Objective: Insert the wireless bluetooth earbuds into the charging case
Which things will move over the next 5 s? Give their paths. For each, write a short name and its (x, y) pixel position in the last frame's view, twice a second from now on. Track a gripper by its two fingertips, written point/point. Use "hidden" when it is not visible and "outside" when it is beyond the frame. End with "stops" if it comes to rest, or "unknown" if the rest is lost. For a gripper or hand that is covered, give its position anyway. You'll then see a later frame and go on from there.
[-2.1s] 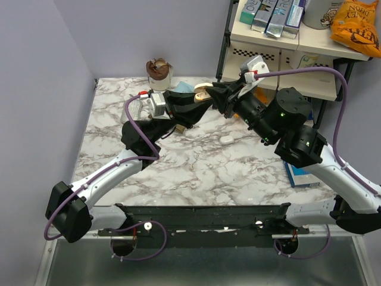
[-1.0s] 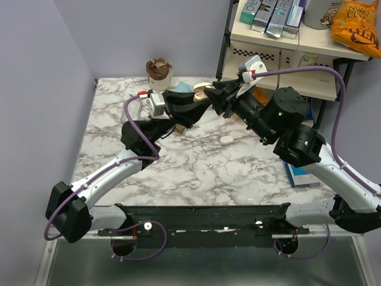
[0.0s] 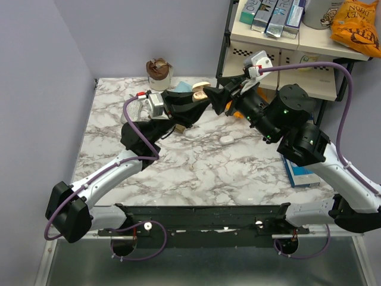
beige charging case: (201, 92) (182, 111) (160, 132) (155, 140) stops
beige earbud 1: (203, 94) (186, 112) (164, 133) (160, 140) stops
robot's left gripper: (209, 91)/(212, 96) (188, 110)/(192, 115) (164, 132)/(167, 137) (162, 138)/(165, 142) stops
robot's right gripper: (204, 87)/(217, 78) (220, 109)/(231, 104) (195, 158)/(202, 154) (191, 172)/(199, 168) (190, 167)/(195, 165) (197, 164)/(199, 162) (200, 160)/(207, 152) (202, 149)/(212, 147) (202, 156)/(213, 155) (207, 153)/(209, 152) (199, 161)/(202, 157)

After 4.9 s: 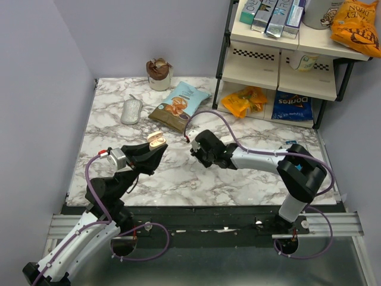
beige charging case: (157, 140) (157, 140) (156, 141) (155, 142) (156, 141) (156, 141) (156, 141) (157, 141) (157, 141) (163, 130) (179, 101)
beige earbud 1: (161, 140) (161, 140) (160, 141) (160, 142) (161, 141) (161, 141) (161, 141) (161, 141) (162, 141) (168, 130) (184, 101)
robot's left gripper: (163, 139)/(167, 143) (163, 139)/(167, 143) (162, 140)/(165, 144) (162, 141)/(166, 144) (163, 140)/(166, 144) (163, 140)/(166, 144) (163, 140)/(166, 144) (163, 140)/(166, 144) (163, 140)/(167, 144) (168, 136)/(172, 139) (186, 95)/(190, 99)
robot's right gripper: (201, 159)/(202, 158) (197, 163)/(205, 153) (198, 160)/(204, 154) (197, 169)/(202, 163) (199, 169)/(204, 164) (199, 169)/(204, 164) (200, 171)/(206, 166) (201, 171)/(203, 168) (201, 161)/(203, 160) (202, 133)/(204, 132) (217, 87)/(219, 85)

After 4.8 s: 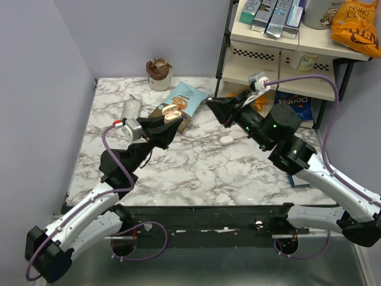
beige charging case: (171, 114) (190, 80) (197, 78) (201, 79) (202, 81) (202, 82) (202, 83) (203, 84) stops
beige earbud 1: (177, 114) (196, 81) (202, 79) (204, 80) hidden hidden hidden hidden hidden hidden hidden
beige earbud 2: (210, 99) (221, 79) (212, 73) (206, 74) (201, 77) (199, 78) (198, 79) (198, 80) (198, 82) (198, 83) (196, 86)
robot's left gripper: (178, 113)/(182, 117) (197, 80)/(201, 84) (205, 76)/(208, 81) (210, 79)/(213, 84) (210, 79)/(213, 84) (210, 82)/(212, 87) (210, 83)/(213, 88) stops
robot's right gripper: (208, 100)/(211, 99) (220, 79)/(222, 78) (209, 74)/(211, 72) (201, 76)/(203, 74) (199, 77)/(201, 75) (198, 78)/(200, 76) (197, 79)/(200, 77) (197, 80)/(200, 78) (198, 80)/(203, 76) (198, 81)/(204, 76) (205, 83)/(213, 76)

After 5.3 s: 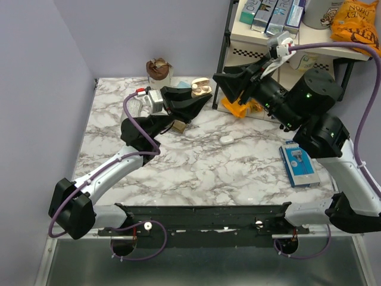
beige charging case: (201, 88) (202, 90) (203, 93) (204, 94) (205, 95) (205, 95) (205, 96) (205, 95) (204, 94) stops
beige earbud 2: (195, 88) (197, 90) (199, 92) (200, 92) (200, 91) (201, 92) (201, 92) (201, 94) (200, 97) (201, 95) (201, 90)
robot's left gripper: (207, 87)/(210, 92) (210, 90)/(213, 95) (210, 93)/(213, 98) (211, 95)/(214, 99) (212, 95)/(214, 100) (212, 95)/(215, 100) (212, 96)/(215, 101) (211, 97)/(214, 102) (209, 95)/(212, 100) stops
robot's right gripper: (213, 75)/(223, 68) (198, 94)/(209, 86) (199, 96)/(210, 88) (196, 96)/(207, 88) (198, 94)/(205, 89) (200, 93)/(203, 90) (200, 93)/(203, 91) (202, 93)/(205, 91) (207, 98)/(210, 96) (209, 96)/(211, 94) (202, 91)/(204, 89)

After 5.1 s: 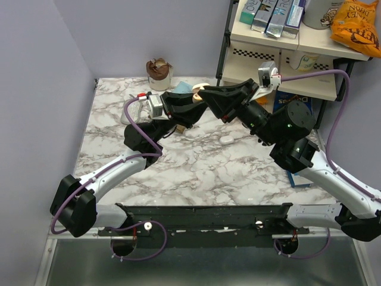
beige earbud 2: (201, 89) (200, 90) (199, 91) (197, 92) (196, 92) (195, 92) (194, 92) (195, 90) (194, 90) (193, 90) (199, 108)
robot's right gripper: (200, 89)/(202, 87) (205, 92)/(207, 90) (203, 90)/(205, 87) (193, 96)/(195, 93) (194, 93)/(196, 90) (195, 93)/(197, 90) (194, 92)/(195, 90) (195, 91)/(197, 90) (194, 91)/(196, 90) stops

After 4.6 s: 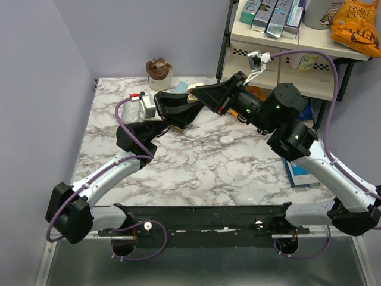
beige charging case: (196, 93) (197, 93) (196, 94) (184, 102) (163, 118) (159, 128) (159, 135) (159, 137) (159, 140) (159, 143) (160, 144)
beige earbud 1: hidden hidden hidden (187, 102) (166, 117) (163, 127) (163, 135) (163, 137) (163, 140) (163, 143) (164, 144)
beige earbud 2: (193, 90) (201, 114) (211, 181) (226, 256) (234, 270) stops
robot's left gripper: (204, 93)/(207, 98) (204, 92)/(207, 98) (205, 92)/(207, 98) (191, 99)/(194, 102) (166, 116)/(170, 117) (163, 129)/(167, 130) (165, 135)/(169, 137) (164, 138)/(168, 139) (163, 141)/(167, 142) (165, 145)/(169, 146) (166, 145)/(170, 146)
robot's right gripper: (192, 89)/(194, 89) (191, 90)/(194, 89) (191, 93)/(198, 90) (222, 102)/(233, 97) (228, 155)/(237, 153) (222, 221)/(236, 215) (234, 259)/(249, 253) (228, 272)/(242, 265) (223, 269)/(239, 265) (222, 261)/(237, 261) (227, 273)/(242, 271)

